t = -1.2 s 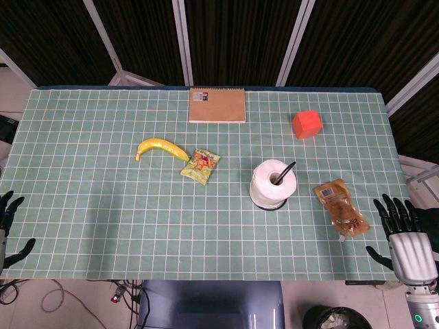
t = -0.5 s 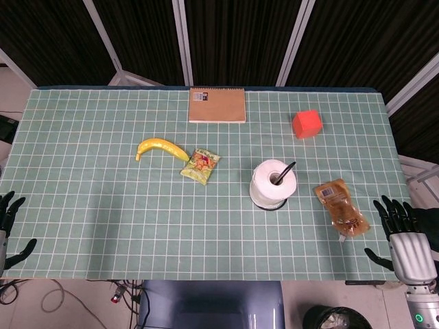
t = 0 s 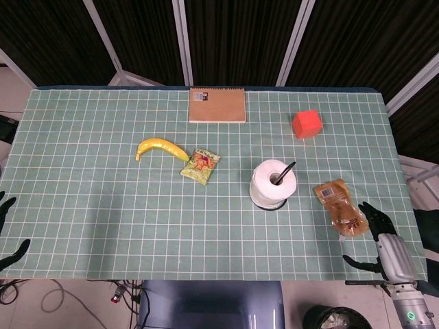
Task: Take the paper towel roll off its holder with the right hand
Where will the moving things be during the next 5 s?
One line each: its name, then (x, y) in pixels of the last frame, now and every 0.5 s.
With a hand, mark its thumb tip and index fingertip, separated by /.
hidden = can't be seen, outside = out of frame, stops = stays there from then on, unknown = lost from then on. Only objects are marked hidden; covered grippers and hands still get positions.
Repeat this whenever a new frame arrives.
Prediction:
white paper towel roll: (272, 183) (272, 183) (272, 183) (272, 183) (271, 182) (270, 178) (272, 172) (296, 144) (367, 101) (359, 159) (311, 214)
black wire roll holder: (273, 187) (273, 187) (273, 187) (273, 187) (272, 185) (270, 181) stops
left robot hand: (29, 241)/(15, 198) (30, 239)/(16, 197) (27, 239)/(14, 197) (24, 239)/(10, 196) stops
right robot hand: (344, 256)/(359, 205) (315, 219)/(335, 178) (285, 209)/(304, 171) (268, 204)/(292, 169) (263, 199)/(287, 167) (262, 193)/(287, 163) (264, 189)/(290, 158) (287, 167)/(322, 131) (348, 130)/(402, 95) (346, 181)/(387, 149) (306, 235)/(330, 194)

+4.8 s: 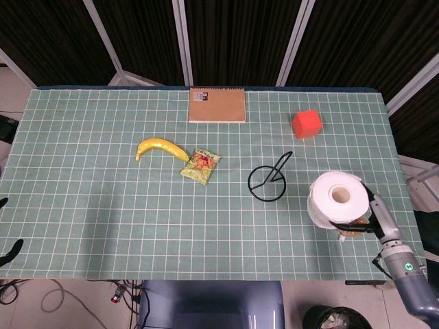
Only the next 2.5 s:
white paper towel roll: (338, 200) (272, 234) (255, 223) (249, 222) stops
right robot hand: (330, 221)/(359, 182) (270, 256)/(287, 212) (253, 243)/(269, 203) (253, 243)/(258, 195) (289, 245)/(293, 194) (344, 251)/(344, 197)

